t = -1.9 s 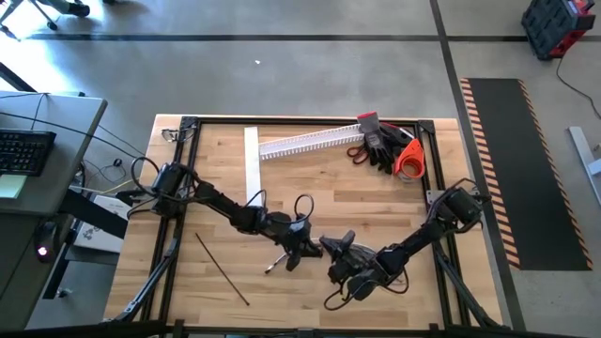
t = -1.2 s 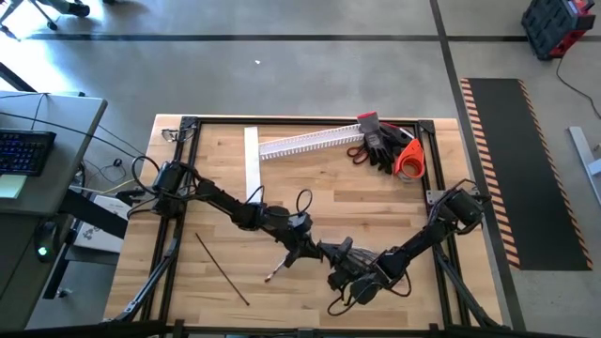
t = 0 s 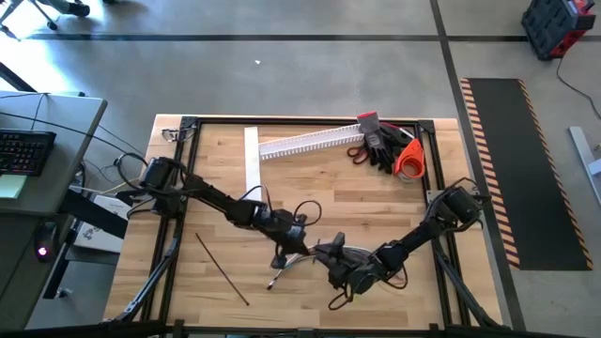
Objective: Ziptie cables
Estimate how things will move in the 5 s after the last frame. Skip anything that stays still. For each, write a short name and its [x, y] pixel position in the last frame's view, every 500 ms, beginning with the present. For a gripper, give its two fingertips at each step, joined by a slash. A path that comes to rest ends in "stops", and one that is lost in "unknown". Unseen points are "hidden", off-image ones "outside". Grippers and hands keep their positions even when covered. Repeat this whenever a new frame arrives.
black zip tie: [315, 253] [314, 252] [313, 254] [315, 257] [313, 257] [310, 251] [309, 241] [322, 244] stops
robot's left gripper: [309, 255]/[309, 255] [315, 238]/[313, 244] [317, 247]/[312, 254] [316, 251]/[314, 254] [315, 248]/[315, 248] [308, 239]/[308, 239] [307, 228]/[307, 228] [320, 235]/[320, 235] [318, 236]/[318, 236] [308, 247]/[308, 250] [320, 250]/[319, 258]
robot's right gripper: [315, 256]/[314, 248] [314, 255]/[314, 247] [320, 255]/[322, 247] [332, 253]/[336, 246] [336, 256]/[340, 247] [326, 257]/[328, 247] [321, 246]/[324, 237] [323, 259]/[328, 244] [325, 253]/[327, 248] [325, 249]/[325, 249] [317, 255]/[317, 255]

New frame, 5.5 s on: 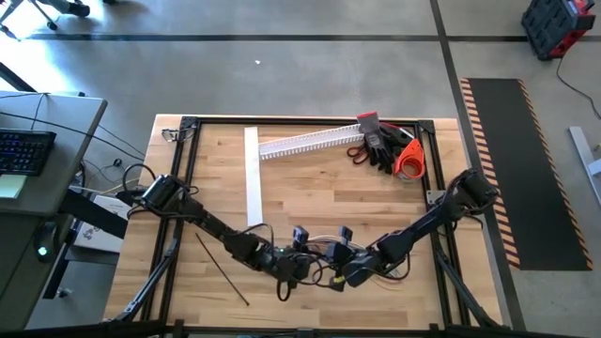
black zip tie: [319, 246] [317, 249] [315, 251] [316, 253] [316, 254] [322, 254] [326, 255] [329, 257] stops
robot's right gripper: [318, 257]/[318, 257] [321, 263]/[321, 263] [321, 270]/[321, 267] [316, 260]/[317, 252] [316, 254]/[316, 254] [333, 258]/[333, 258] [375, 261]/[375, 261] [397, 265]/[397, 264] [355, 272]/[357, 267] [317, 259]/[318, 250] [317, 254]/[317, 253]

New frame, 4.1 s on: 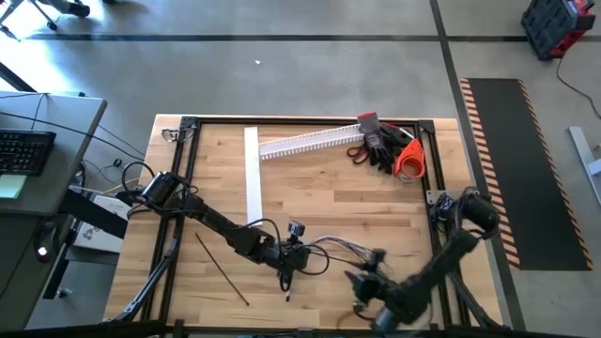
robot's right gripper: [343, 270]/[346, 262] [316, 257]/[317, 250] [318, 255]/[318, 255] [332, 263]/[332, 263] [317, 259]/[318, 249] [309, 256]/[309, 251] [310, 255]/[310, 255] [309, 257]/[310, 251] [309, 253]/[309, 253] [317, 257]/[317, 257] [315, 260]/[316, 256]

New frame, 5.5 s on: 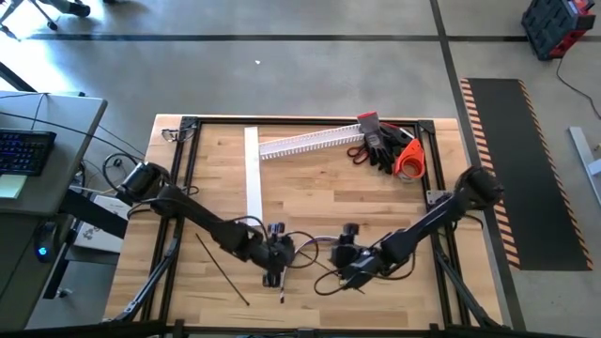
black zip tie: [330, 269] [320, 273] [307, 280] [309, 281] [312, 281] stops
black zip tie: [223, 269] [223, 269] [223, 269] [223, 269] [223, 269] [223, 269] [223, 269] [222, 270] [219, 273] [241, 242] [252, 232]
robot's left gripper: [292, 254]/[291, 262] [292, 260]/[293, 269] [285, 252]/[285, 260] [287, 248]/[287, 256] [286, 250]/[286, 259] [265, 258]/[263, 267] [241, 288]/[237, 297] [247, 293]/[244, 301] [257, 284]/[257, 284] [274, 260]/[274, 260] [283, 242]/[281, 249]
robot's right gripper: [328, 258]/[330, 245] [342, 257]/[343, 248] [357, 234]/[358, 227] [341, 265]/[342, 256] [353, 239]/[353, 239] [354, 238]/[354, 238] [351, 247]/[353, 241] [359, 250]/[363, 236] [336, 269]/[337, 254] [316, 275]/[314, 262] [317, 276]/[316, 262]

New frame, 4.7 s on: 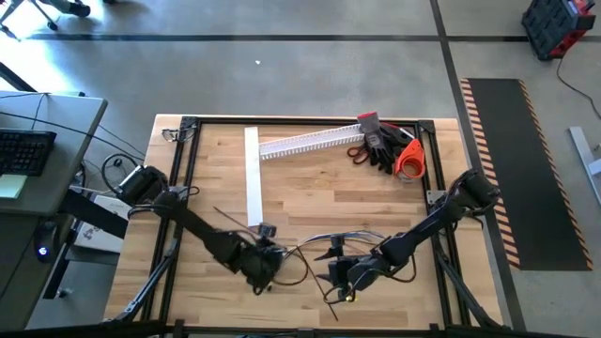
black zip tie: [250, 230] [254, 234] [255, 237] [254, 240] [259, 243] [263, 246] [263, 247] [293, 243] [322, 247] [348, 252] [369, 261]
robot's left gripper: [279, 251]/[278, 255] [282, 243]/[280, 249] [282, 245]/[282, 245] [290, 246]/[290, 246] [295, 253]/[295, 253] [298, 253]/[298, 253] [298, 253]/[298, 253] [302, 240]/[301, 246] [305, 243]/[304, 250] [321, 241]/[320, 248] [329, 230]/[328, 240]
robot's right gripper: [316, 275]/[314, 261] [318, 275]/[316, 261] [317, 276]/[315, 262] [308, 266]/[307, 254] [301, 256]/[300, 250] [299, 255]/[297, 250] [298, 254]/[298, 253] [318, 250]/[318, 250] [370, 243]/[370, 242] [395, 243]/[395, 243] [405, 259]/[405, 259]

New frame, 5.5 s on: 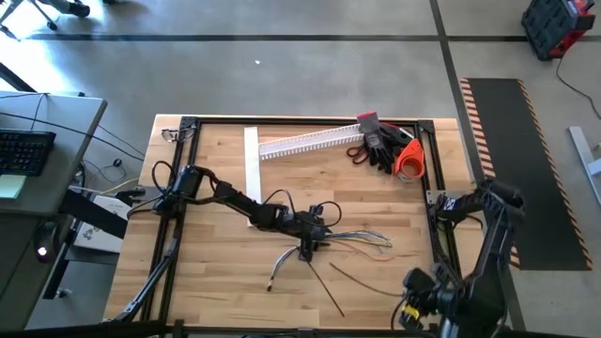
black zip tie: [368, 285] [362, 291] [369, 282] [363, 267] [347, 252] [336, 237] [332, 232] [331, 232] [330, 230] [328, 225] [327, 225]
robot's left gripper: [332, 234]/[330, 244] [331, 231]/[330, 237] [335, 230]/[335, 231] [338, 236]/[338, 236] [336, 245]/[335, 248] [340, 256]/[338, 265] [344, 252]/[343, 258] [343, 254]/[343, 254] [340, 256]/[340, 256] [333, 254]/[333, 254] [333, 255]/[333, 255]
robot's right gripper: [404, 295]/[404, 295] [397, 302]/[397, 302] [407, 295]/[407, 295] [379, 281]/[379, 281] [357, 268]/[357, 268] [350, 258]/[350, 258] [344, 256]/[344, 256] [344, 256]/[345, 256] [354, 268]/[362, 260] [370, 232]/[374, 225] [336, 203]/[339, 199]

